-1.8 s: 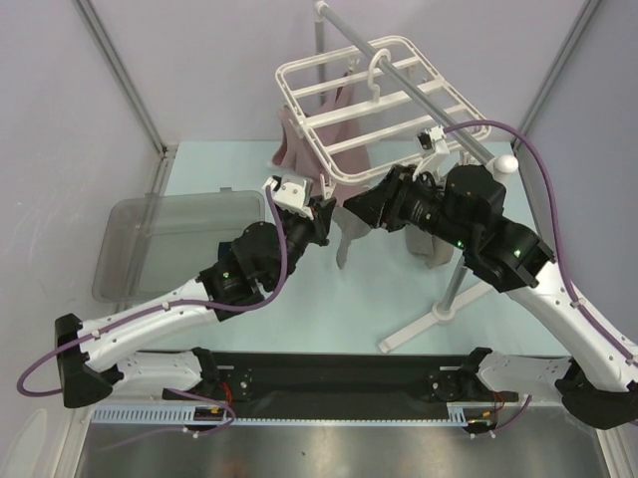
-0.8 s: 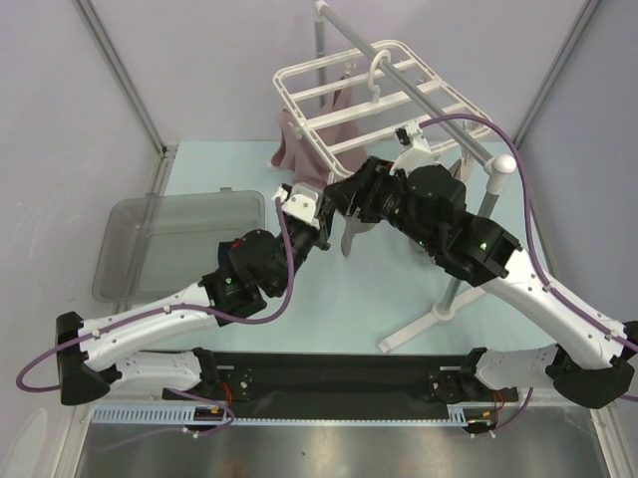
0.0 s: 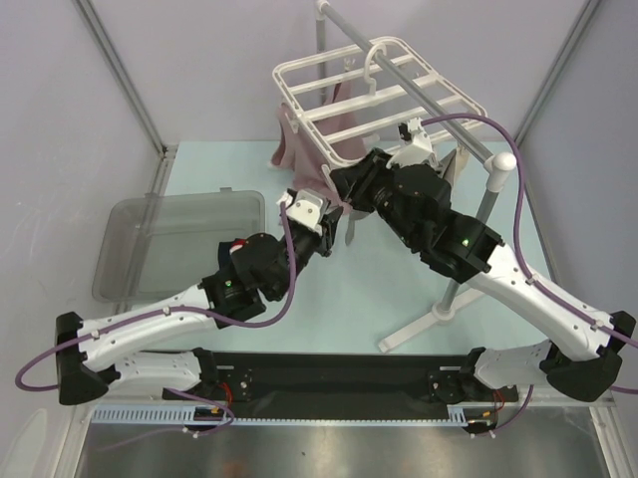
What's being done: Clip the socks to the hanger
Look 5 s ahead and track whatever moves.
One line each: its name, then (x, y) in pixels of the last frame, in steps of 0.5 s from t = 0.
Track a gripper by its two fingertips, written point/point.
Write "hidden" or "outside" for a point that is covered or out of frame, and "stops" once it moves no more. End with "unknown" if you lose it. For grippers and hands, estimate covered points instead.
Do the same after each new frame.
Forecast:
gray sock with black stripes: (356, 210) (375, 216) (377, 217) (361, 219) (337, 203) (332, 204) (328, 205) (333, 208) (338, 211) (341, 213) (350, 220)
gray sock with black stripes: hidden hidden hidden (412, 212) (391, 212) (390, 212) (390, 212) (393, 212) (395, 212) (403, 213) (413, 215)
beige sock: (449, 197) hidden hidden (435, 215) (419, 218) (418, 219) (418, 219) (421, 219) (422, 218) (428, 216) (437, 215)
robot's left gripper: (330, 201)/(341, 206) (292, 186)/(314, 199) (320, 182)/(345, 208) (324, 171)/(350, 196) (307, 161)/(329, 179) (288, 171)/(313, 188) (279, 151)/(304, 170) (296, 147)/(315, 170) (310, 159)/(315, 166) (311, 169)/(314, 173) (343, 187)/(346, 191)
robot's right gripper: (335, 171)/(344, 173) (368, 169)/(382, 172) (364, 173)/(378, 176) (362, 174)/(375, 177) (362, 175)/(375, 177) (363, 173)/(377, 176) (363, 174)/(376, 176) (363, 174)/(376, 176) (362, 175)/(376, 177) (354, 185)/(372, 185) (346, 206)/(361, 200)

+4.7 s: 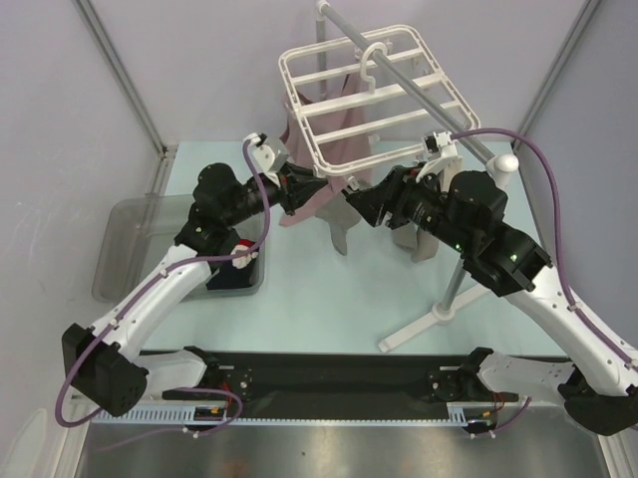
pink socks: (324, 151) (321, 155) (319, 159) stops
gray sock with black stripes: (342, 214) (356, 225) (370, 236) (372, 238) (373, 231) (371, 229) (367, 227) (371, 225) (372, 221) (369, 217) (364, 224)
gray sock with black stripes: (407, 214) (419, 216) (431, 218) (434, 216) (435, 211) (438, 201) (441, 190) (440, 189) (437, 189) (437, 189) (429, 192)
beige sock: (432, 215) (441, 214) (450, 213) (452, 210) (453, 203) (456, 195) (458, 188) (457, 187) (454, 187) (453, 187) (447, 190)
robot's left gripper: (324, 175)/(327, 179) (353, 190)/(356, 194) (359, 198)/(362, 203) (361, 196)/(364, 199) (363, 193)/(366, 196) (360, 189)/(363, 191) (357, 188)/(361, 190) (342, 201)/(357, 211) (222, 204)/(236, 199) (205, 239)/(216, 230) (211, 245)/(221, 238)
robot's right gripper: (349, 196)/(367, 192) (349, 203)/(363, 198) (354, 195)/(369, 193) (354, 191)/(368, 191) (356, 184)/(371, 185) (349, 176)/(365, 178) (351, 174)/(360, 175) (350, 172)/(358, 173) (351, 171)/(359, 172) (351, 175)/(358, 175) (351, 176)/(358, 177)

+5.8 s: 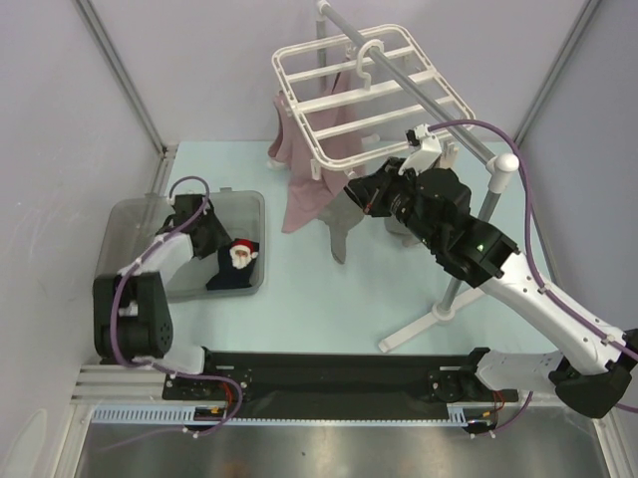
gray sock with black stripes: (342, 218) (345, 214) (348, 209) (350, 207) (349, 207) (348, 209) (344, 206) (346, 210) (360, 214) (361, 221) (371, 224)
gray sock with black stripes: (401, 204) (400, 201) (400, 197) (401, 195) (400, 196) (400, 196) (398, 195) (402, 196) (414, 191) (423, 189) (429, 188)
beige sock: (429, 202) (431, 203) (433, 204) (435, 203) (434, 200) (435, 201) (433, 199) (434, 200) (441, 195) (446, 193) (451, 192)
robot's left gripper: (214, 249)/(227, 240) (254, 177)/(279, 180) (281, 157)/(306, 181) (288, 155)/(309, 181) (309, 158)/(323, 181) (315, 163)/(324, 178) (320, 167)/(323, 171) (321, 168)/(324, 172) (331, 182)/(334, 186) (341, 186)/(343, 191) (350, 191)/(352, 196)
robot's right gripper: (353, 181)/(353, 181) (362, 179)/(362, 179) (355, 188)/(356, 188) (347, 262)/(359, 243) (348, 284)/(355, 271) (346, 253)/(351, 247) (339, 226)/(344, 222) (319, 211)/(331, 201) (318, 204)/(336, 190) (340, 187)/(359, 172) (336, 192)/(353, 177)

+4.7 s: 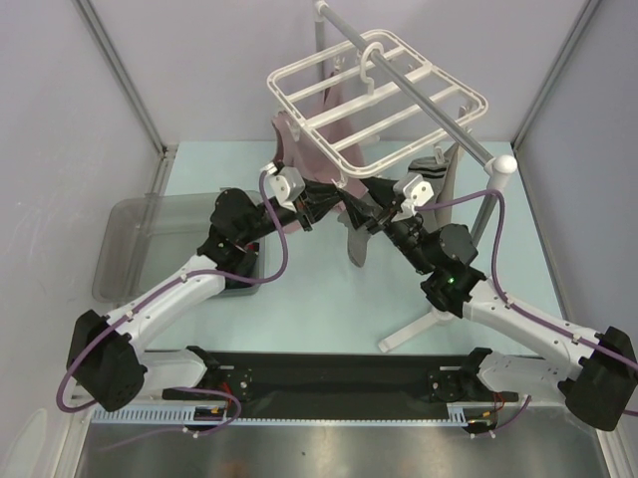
gray sock with black stripes: (360, 223) (377, 224) (367, 222) (377, 224) stops
navy Santa sock: (234, 264) (234, 264) (234, 264) (234, 264) (234, 264) (234, 264) (234, 264) (233, 262) (205, 219) (237, 208) (308, 228)
robot's left gripper: (343, 188)/(346, 193) (351, 191)/(354, 196) (355, 191)/(358, 196) (317, 194)/(330, 209) (215, 224)/(228, 215) (211, 248)/(221, 235) (214, 253)/(222, 243) (219, 246)/(219, 246) (195, 201)/(195, 201) (221, 184)/(221, 184) (309, 195)/(309, 195)
robot's right gripper: (339, 189)/(357, 174) (338, 190)/(353, 177) (353, 177)/(355, 176) (354, 177)/(355, 177) (359, 177)/(360, 177) (361, 178)/(361, 178) (360, 178)/(361, 178) stops

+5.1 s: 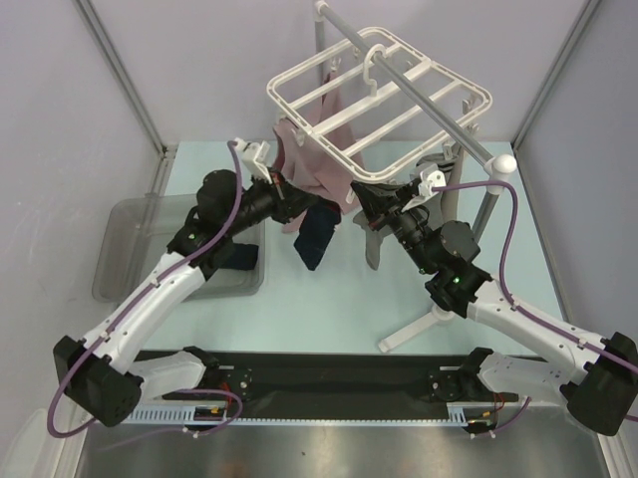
gray sock with black stripes: (373, 225) (374, 223) (373, 225) (375, 222) (372, 224) (375, 224) (377, 224) (383, 224) (390, 222) stops
navy Santa sock: (317, 231) (338, 219) (336, 223) (335, 220) (337, 218) (336, 220) (343, 216) (348, 218) (352, 217) stops
robot's left gripper: (316, 196)/(316, 196) (337, 188)/(337, 188) (337, 185)/(337, 185) (339, 183)/(339, 183) (341, 181)/(341, 181) (342, 181)/(342, 181) (284, 176)/(301, 180) (274, 163)/(291, 164) (288, 148)/(306, 156) (296, 140)/(310, 147) (301, 139)/(310, 144)
robot's right gripper: (356, 181)/(356, 180) (356, 181)/(356, 181) (356, 181)/(356, 181) (346, 188)/(366, 177) (342, 200)/(370, 183) (349, 201)/(356, 196) (356, 199)/(356, 199) (363, 199)/(363, 199) (367, 199)/(367, 199) stops

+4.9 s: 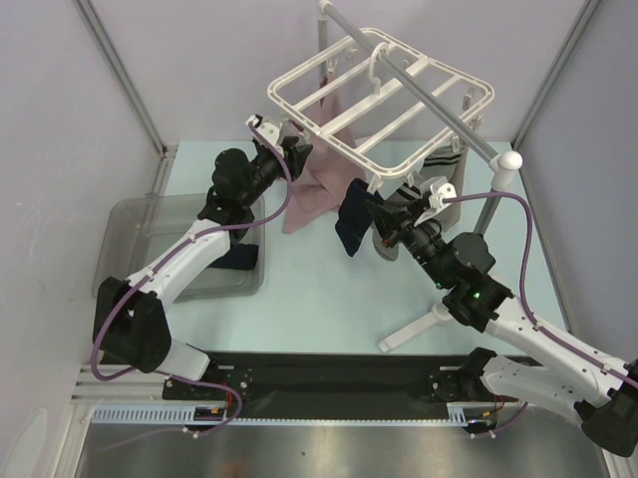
pink socks: (319, 164) (320, 164) (319, 169) (316, 183) (314, 191) stops
gray sock with black stripes: (391, 222) (390, 223) (421, 207) (440, 189) (448, 187) (453, 194) (455, 196) (456, 198) (456, 200) stops
gray sock with black stripes: (439, 181) (439, 181) (443, 175) (443, 159) (441, 150) (442, 153) (444, 155) (445, 156) stops
beige sock: (457, 186) (457, 186) (457, 176) (457, 150) (452, 138) (454, 141) (456, 143) (457, 145) (459, 146) stops
navy Santa sock: (354, 217) (356, 218) (387, 226) (415, 214) (417, 221) (411, 223) (411, 225) (413, 227) (415, 227) (422, 225) (423, 225)
robot's left gripper: (299, 138)/(312, 145) (309, 144)/(310, 144) (311, 159)/(312, 160) (330, 179)/(331, 179) (341, 189)/(342, 190) (342, 194)/(342, 195) (343, 196)/(344, 196) (344, 195)/(344, 196) (343, 195)/(344, 195) (329, 194)/(345, 207) (224, 191)/(245, 189)
robot's right gripper: (369, 199)/(369, 199) (370, 200)/(371, 199) (360, 213)/(391, 196) (370, 234)/(396, 216) (354, 211)/(367, 203) (338, 191)/(354, 184) (338, 185)/(355, 179) (334, 183)/(350, 178) (333, 181)/(346, 177) stops

